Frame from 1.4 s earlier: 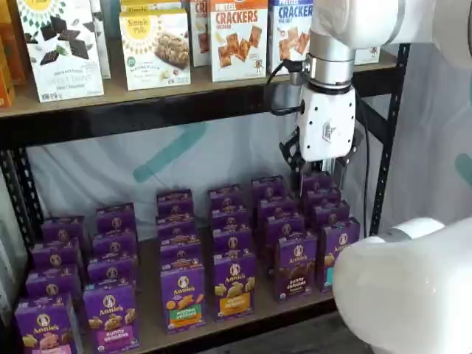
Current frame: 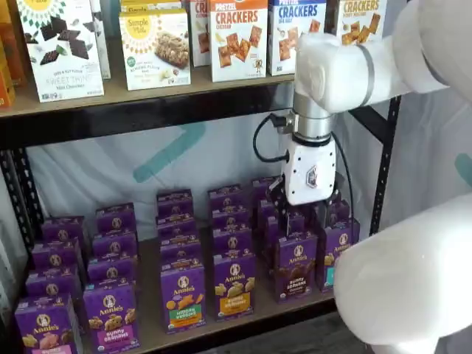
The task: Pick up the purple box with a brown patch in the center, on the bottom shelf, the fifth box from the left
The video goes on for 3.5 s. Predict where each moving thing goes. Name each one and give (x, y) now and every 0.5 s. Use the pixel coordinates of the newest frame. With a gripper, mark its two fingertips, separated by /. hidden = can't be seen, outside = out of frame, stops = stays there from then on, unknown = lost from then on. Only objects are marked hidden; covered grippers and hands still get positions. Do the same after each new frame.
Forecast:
white gripper with black fingers: (286, 237)/(324, 230) (283, 247)/(319, 239) (281, 255)/(317, 247) (281, 260)/(316, 253) (280, 264)/(314, 257) (280, 260)/(313, 254) (281, 251)/(311, 245) (282, 246)/(310, 240)

